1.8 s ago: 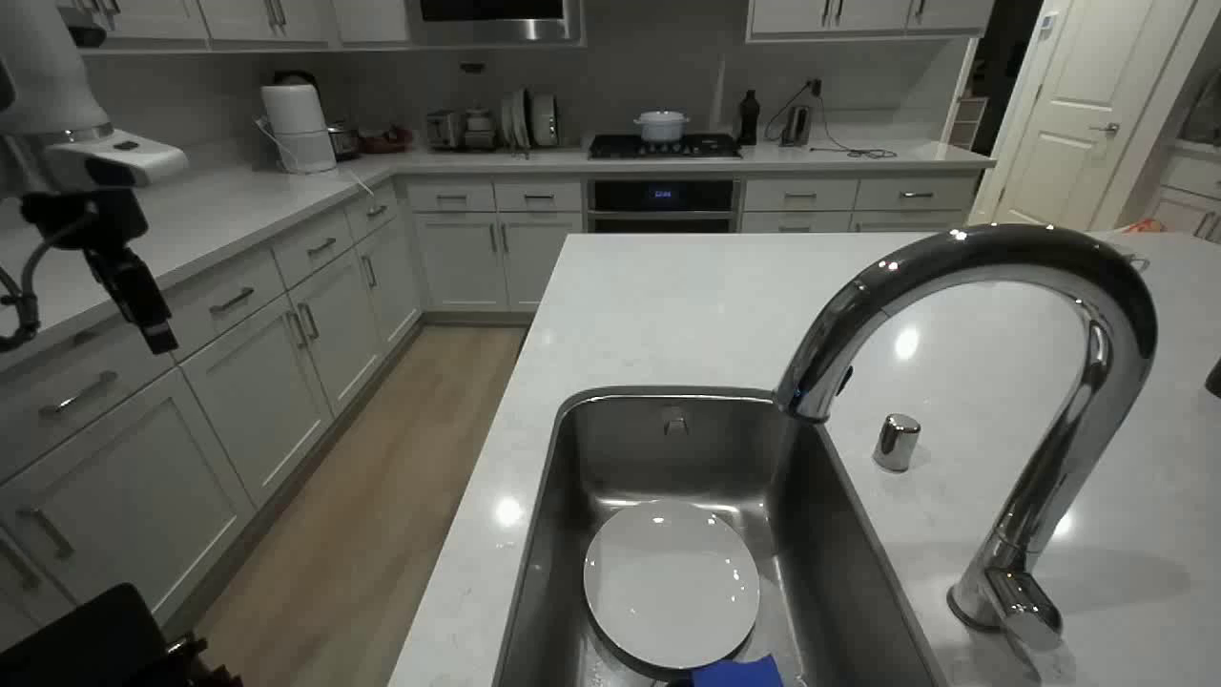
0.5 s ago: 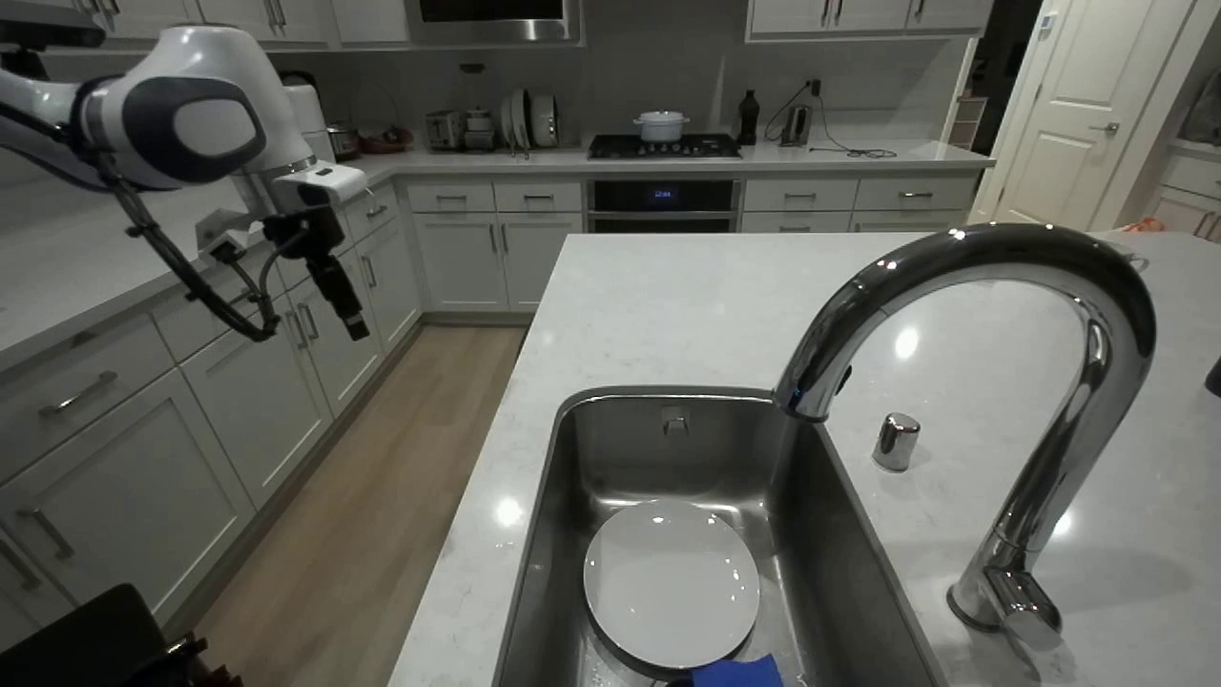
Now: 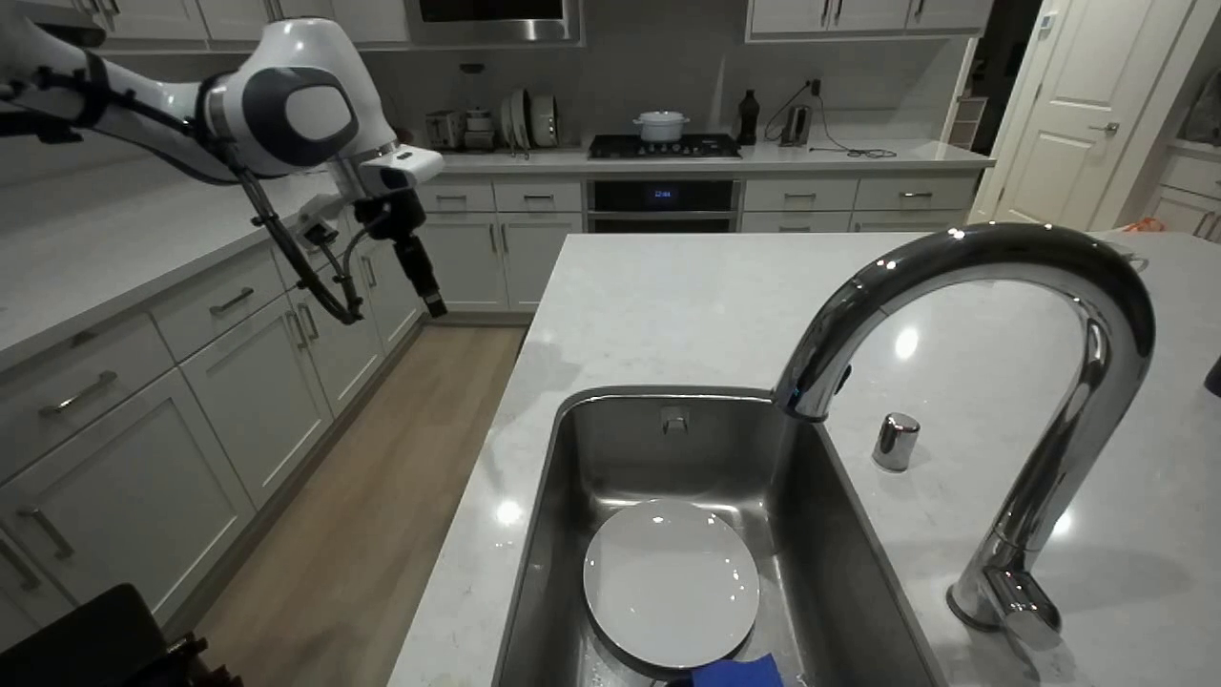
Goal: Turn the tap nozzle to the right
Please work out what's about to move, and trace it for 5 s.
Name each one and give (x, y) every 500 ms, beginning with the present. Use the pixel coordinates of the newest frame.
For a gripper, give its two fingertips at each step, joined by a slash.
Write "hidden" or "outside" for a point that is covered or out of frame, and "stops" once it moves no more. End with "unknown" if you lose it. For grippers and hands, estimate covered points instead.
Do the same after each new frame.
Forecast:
gripper: (440, 314)/(429, 292) (512, 292)/(510, 268) (574, 274)/(573, 253) (622, 273)/(621, 256) (670, 276)/(665, 262) (723, 295)/(713, 277) (775, 315)/(760, 290) (800, 272)/(783, 251) (832, 275)/(824, 265) (844, 272)/(843, 271) (855, 282)/(854, 281)

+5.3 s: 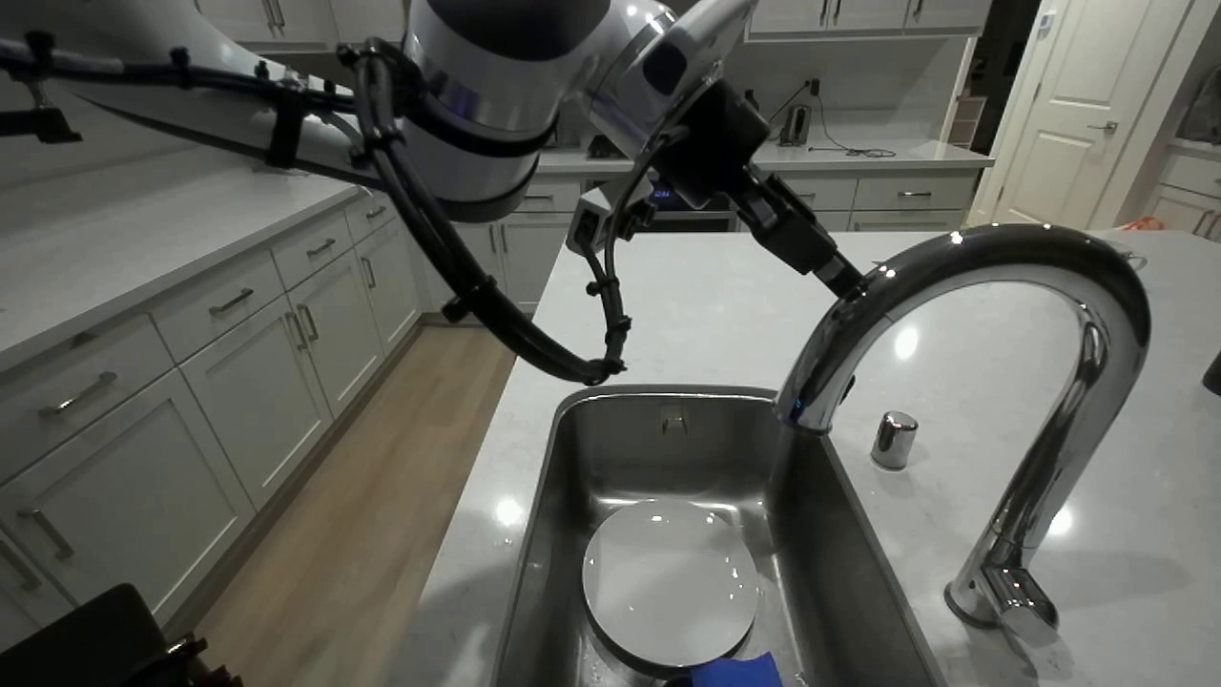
chrome gooseneck tap: (1007, 376) (1007, 381) (1008, 387) (1013, 398) (1025, 413) (1043, 433) (1069, 455) (1094, 477) (1108, 489) (1113, 490) (1118, 492)
gripper: (859, 293)/(858, 292) (858, 316)/(857, 315) (862, 337)/(861, 336) (894, 371)/(894, 370) (930, 418)/(929, 416) (997, 427)/(996, 425) (1049, 429)/(1047, 427) (1049, 491)/(1048, 488) (1069, 511)/(1068, 508) (1066, 516)/(1065, 513) (1075, 519)/(1073, 516)

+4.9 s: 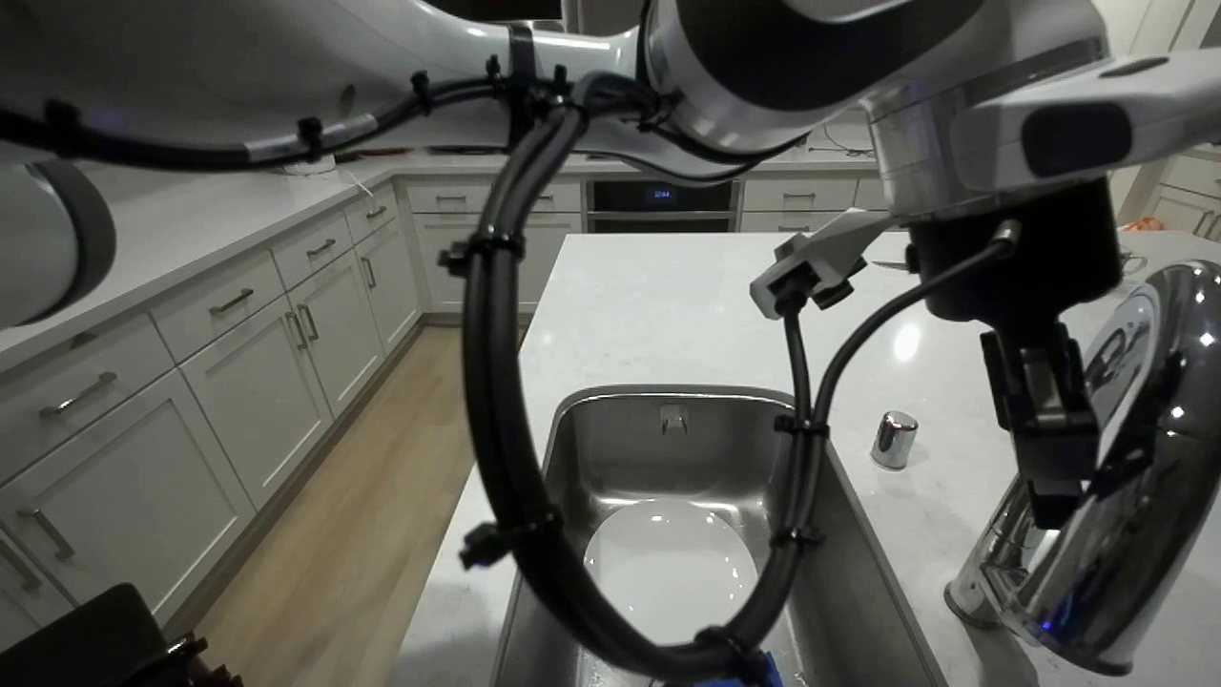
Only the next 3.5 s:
chrome gooseneck tap: (1114, 490) (1127, 497) (1135, 499) stops
gripper: (1067, 522)/(1066, 519) (1099, 509)/(1098, 507) (1135, 505)/(1134, 503) (1147, 498)/(1146, 495) (1112, 480)/(1111, 477) (950, 392)/(949, 391) (826, 333)/(812, 317) (745, 296)/(715, 269)

